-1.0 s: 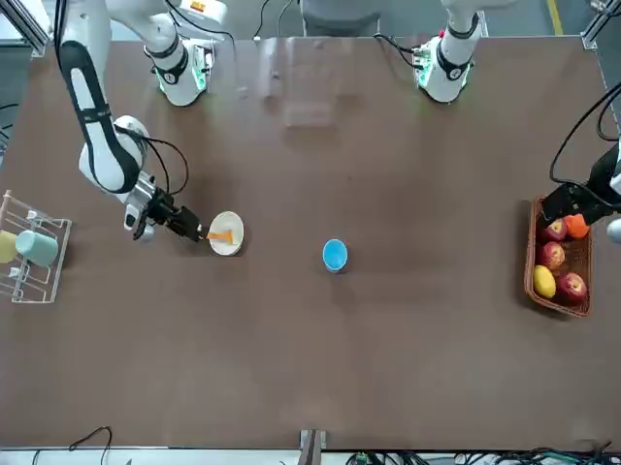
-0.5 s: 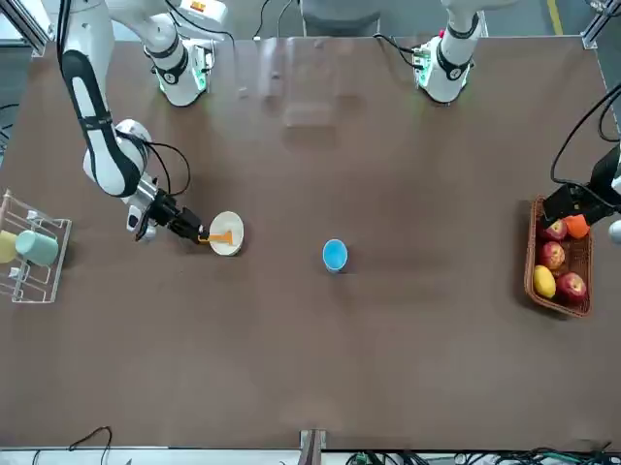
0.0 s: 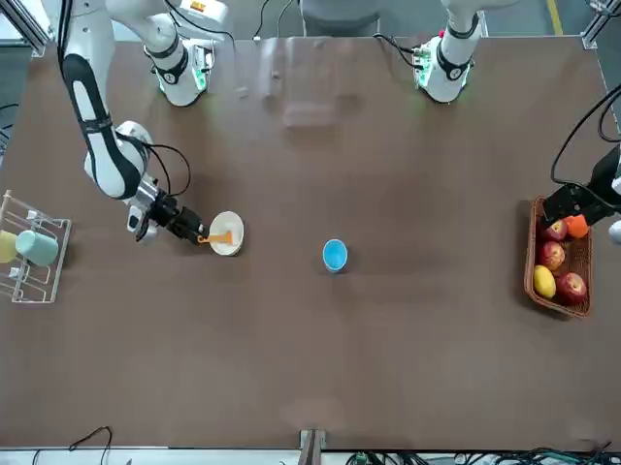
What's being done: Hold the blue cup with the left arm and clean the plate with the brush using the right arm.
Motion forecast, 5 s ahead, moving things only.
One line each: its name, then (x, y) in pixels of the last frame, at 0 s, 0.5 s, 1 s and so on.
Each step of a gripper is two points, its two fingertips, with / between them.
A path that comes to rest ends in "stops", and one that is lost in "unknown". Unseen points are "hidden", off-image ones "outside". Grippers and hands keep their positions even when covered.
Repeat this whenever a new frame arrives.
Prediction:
left gripper: (199, 244)/(209, 234) (195, 245)/(207, 235) (190, 248)/(203, 240) (180, 251)/(194, 244) (172, 253)/(187, 247) (168, 253)/(184, 248) (165, 252)/(181, 249) (157, 251)/(175, 250) (150, 250)/(169, 249) (137, 247)/(159, 247) (121, 242)/(145, 243)

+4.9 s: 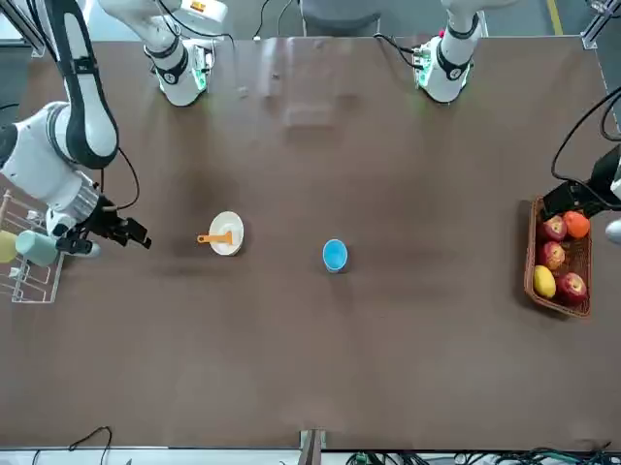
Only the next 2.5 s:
left gripper: (126, 245)/(149, 246) (100, 229)/(127, 231) (76, 215)/(106, 218) (50, 197)/(79, 200) (25, 179)/(53, 181) (0, 161)/(26, 163)

